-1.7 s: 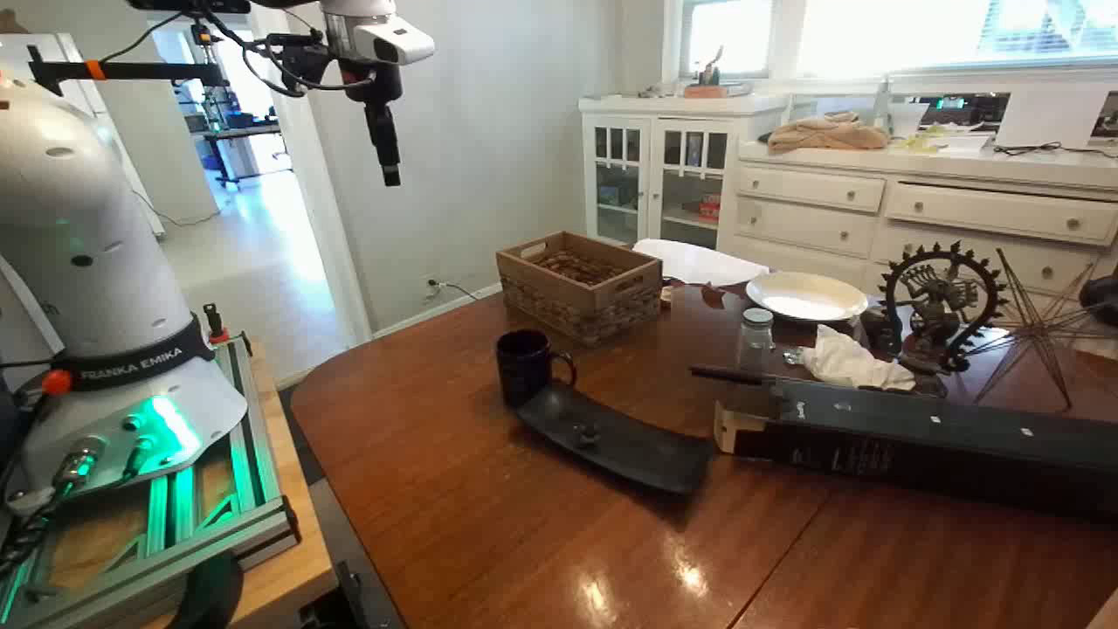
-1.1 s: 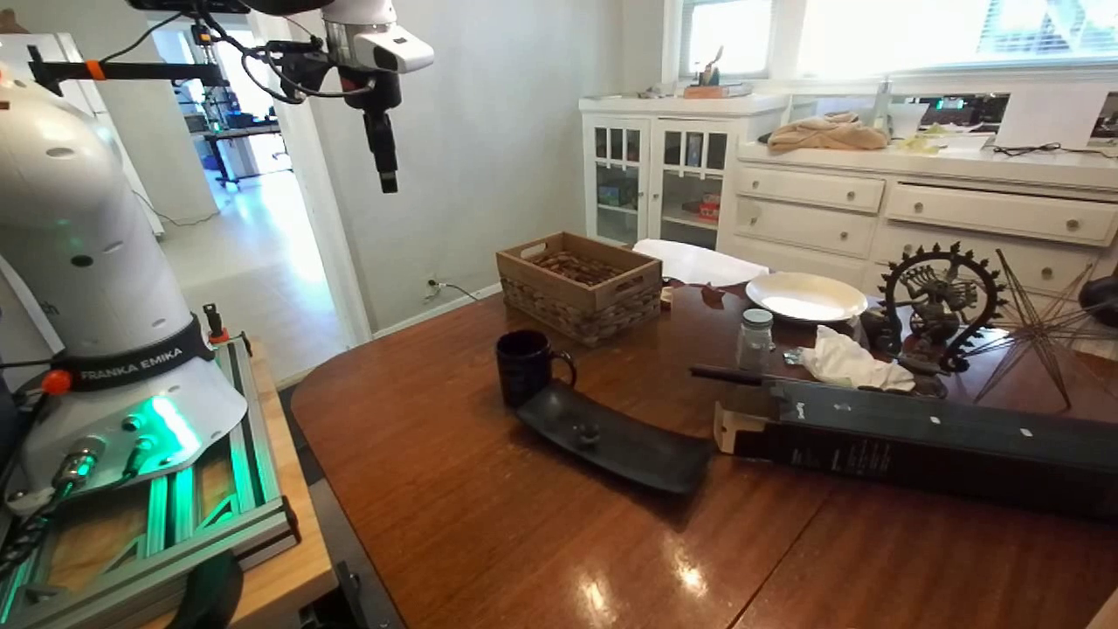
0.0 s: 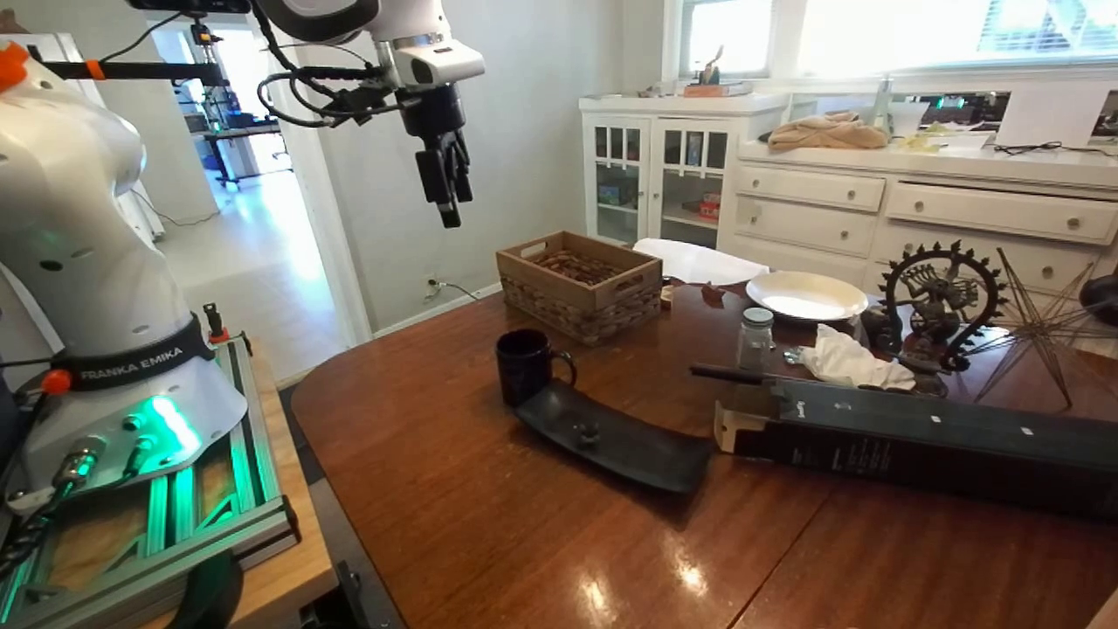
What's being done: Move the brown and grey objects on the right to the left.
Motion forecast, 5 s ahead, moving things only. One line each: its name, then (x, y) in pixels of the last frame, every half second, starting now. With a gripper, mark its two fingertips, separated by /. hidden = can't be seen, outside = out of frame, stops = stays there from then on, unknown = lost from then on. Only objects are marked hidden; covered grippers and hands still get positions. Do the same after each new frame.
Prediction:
gripper: (455, 226)/(465, 203) (455, 228)/(467, 204) (487, 255)/(513, 226) (508, 289)/(538, 255) (512, 293)/(545, 259) (541, 324)/(590, 290) (577, 360)/(621, 322) (603, 402)/(634, 351) (608, 410)/(638, 357) (646, 446)/(678, 389) (691, 498)/(708, 431)

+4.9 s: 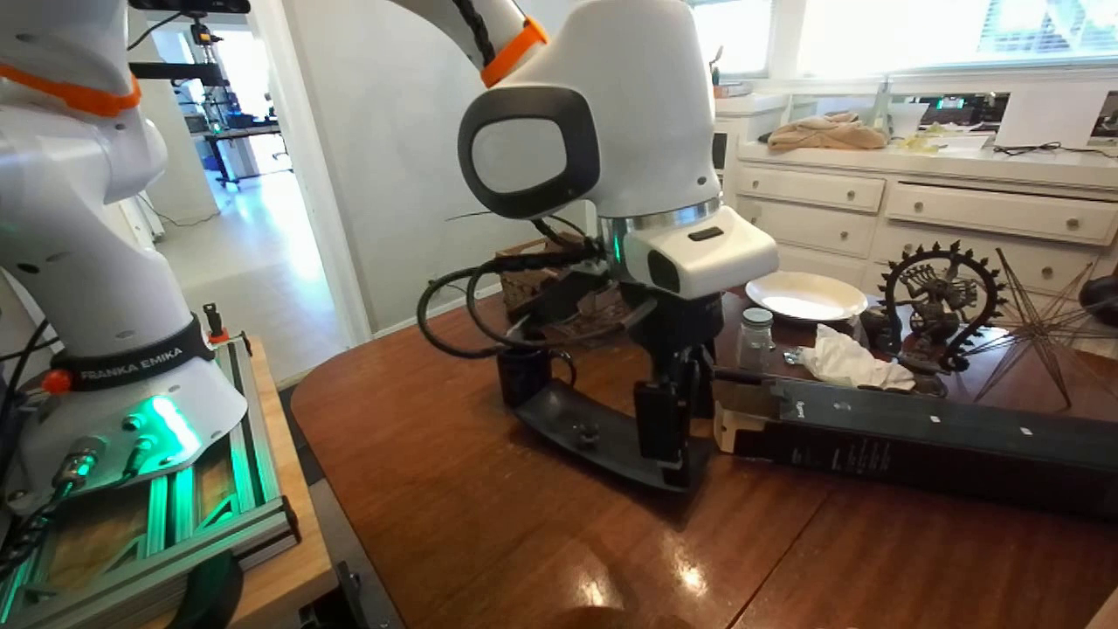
gripper: (679, 482)/(701, 420) (722, 544)/(728, 462) (735, 553)/(738, 469) (757, 576)/(751, 487) (793, 627)/(774, 526) outside/(787, 558) outside/(799, 580) outside/(806, 595) outside outside (759, 608)/(754, 584)

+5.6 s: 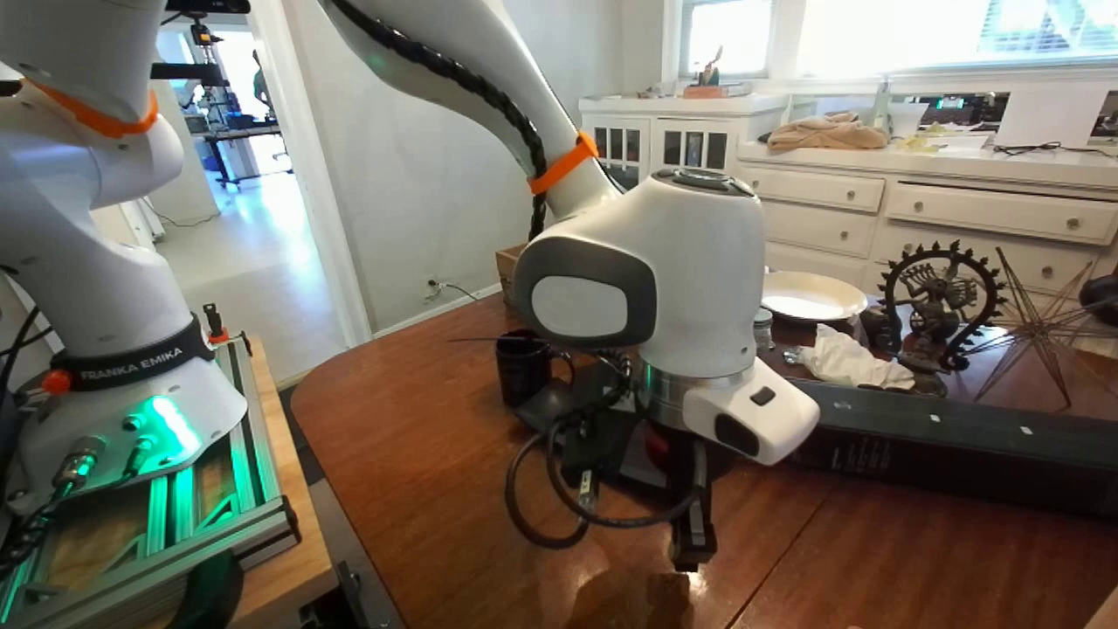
gripper: (684, 569)/(681, 549) (671, 566)/(665, 533) (681, 573)/(667, 503) (738, 571)/(716, 497) (796, 613)/(765, 526) outside/(813, 565) outside/(828, 587) outside outside outside/(769, 609) (699, 607)/(694, 576)

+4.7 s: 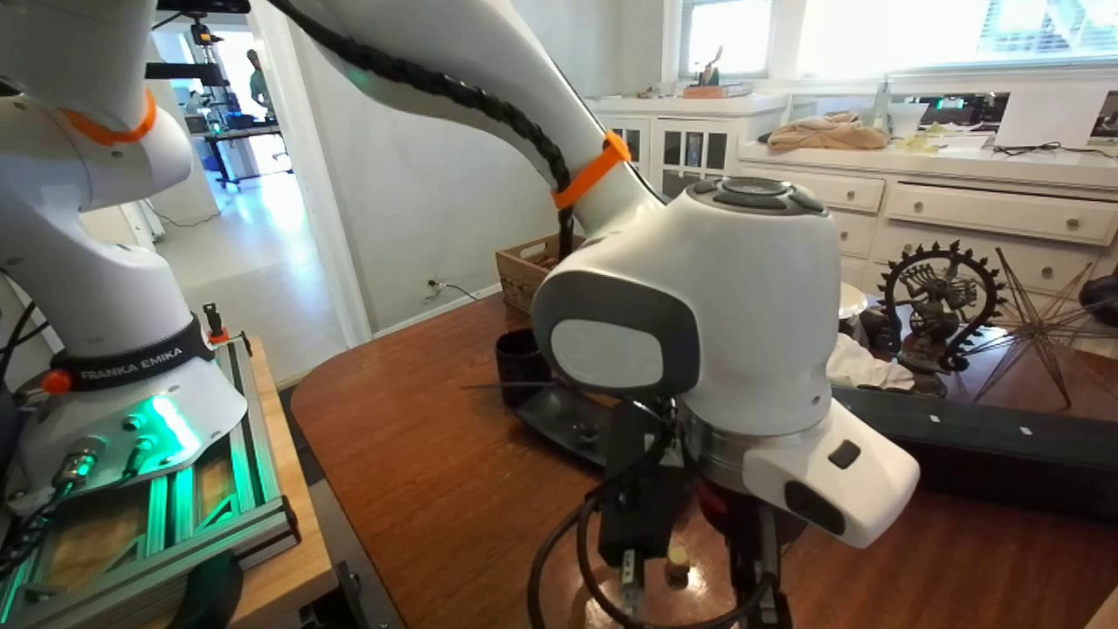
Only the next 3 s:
gripper: outside/(743, 599) (677, 597)/(671, 567) (636, 583)/(629, 547) (633, 587)/(617, 510) (640, 579)/(620, 498) (645, 549)/(613, 465) (650, 519)/(607, 436)

